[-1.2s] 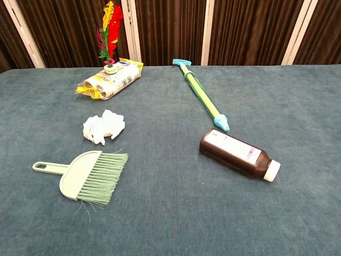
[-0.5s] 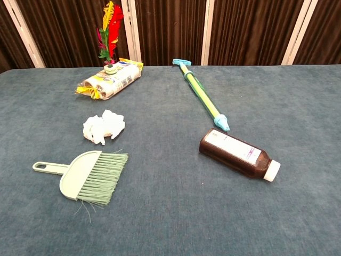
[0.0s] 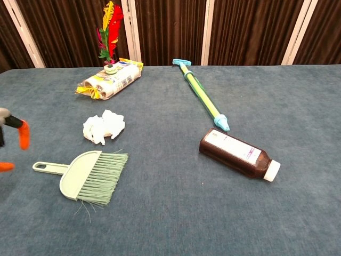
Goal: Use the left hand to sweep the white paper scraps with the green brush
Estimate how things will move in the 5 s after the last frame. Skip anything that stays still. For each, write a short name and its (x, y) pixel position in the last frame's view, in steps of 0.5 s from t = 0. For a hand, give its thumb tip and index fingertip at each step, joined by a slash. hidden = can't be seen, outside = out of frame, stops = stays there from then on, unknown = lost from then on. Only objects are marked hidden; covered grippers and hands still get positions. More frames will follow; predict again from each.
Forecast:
green hand brush: (86, 177) (86, 177) (86, 177) (108, 143) (122, 124) (74, 114) (67, 86) (77, 93) (59, 117) (6, 101) (32, 108)
white paper scrap: (98, 130) (98, 130) (98, 130) (98, 130) (98, 130) (81, 128) (58, 121) (49, 118) stops
white paper scrap: (96, 127) (96, 127) (96, 127) (96, 127) (96, 127) (85, 130) (74, 129) hidden hidden (19, 127) (23, 127)
white paper scrap: (113, 123) (113, 123) (113, 123) hidden (113, 123) (100, 121) (87, 119) hidden hidden (61, 129) (65, 129)
left robot hand: (13, 166)/(25, 148) (50, 174)/(58, 161) (52, 174)/(59, 163) (75, 128)/(81, 118) (92, 106)/(97, 98) (39, 97)/(45, 89) (28, 68)/(34, 59) (39, 75)/(45, 66) (40, 103)/(45, 95) outside outside

